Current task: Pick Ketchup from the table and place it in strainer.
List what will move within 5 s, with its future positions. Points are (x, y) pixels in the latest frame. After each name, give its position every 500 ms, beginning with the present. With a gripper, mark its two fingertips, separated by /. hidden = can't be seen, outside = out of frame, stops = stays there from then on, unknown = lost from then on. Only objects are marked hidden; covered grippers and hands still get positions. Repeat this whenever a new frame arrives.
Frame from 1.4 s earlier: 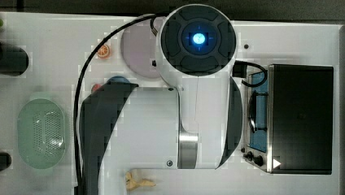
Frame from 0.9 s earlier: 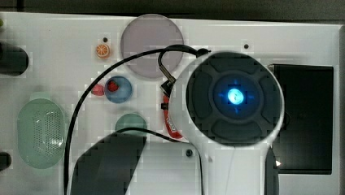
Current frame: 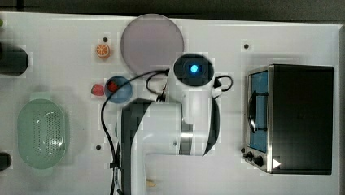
red ketchup bottle: (172, 115) hidden hidden hidden (175, 109) (173, 98) (125, 97) (58, 121) (48, 133) hidden hidden
gripper: (193, 120)/(166, 111) (189, 112)/(163, 112) (185, 109)/(162, 112) (181, 119)/(162, 122) (182, 114)/(166, 116) (187, 109)/(167, 111) (136, 100)/(111, 101) (56, 128)/(35, 129) (44, 147)/(17, 145) (66, 143)/(39, 136) (116, 117)/(87, 94)

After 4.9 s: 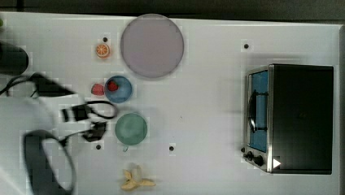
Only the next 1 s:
gripper: (99, 125)/(70, 107) (198, 114)/(178, 81) (213, 134)/(196, 100)

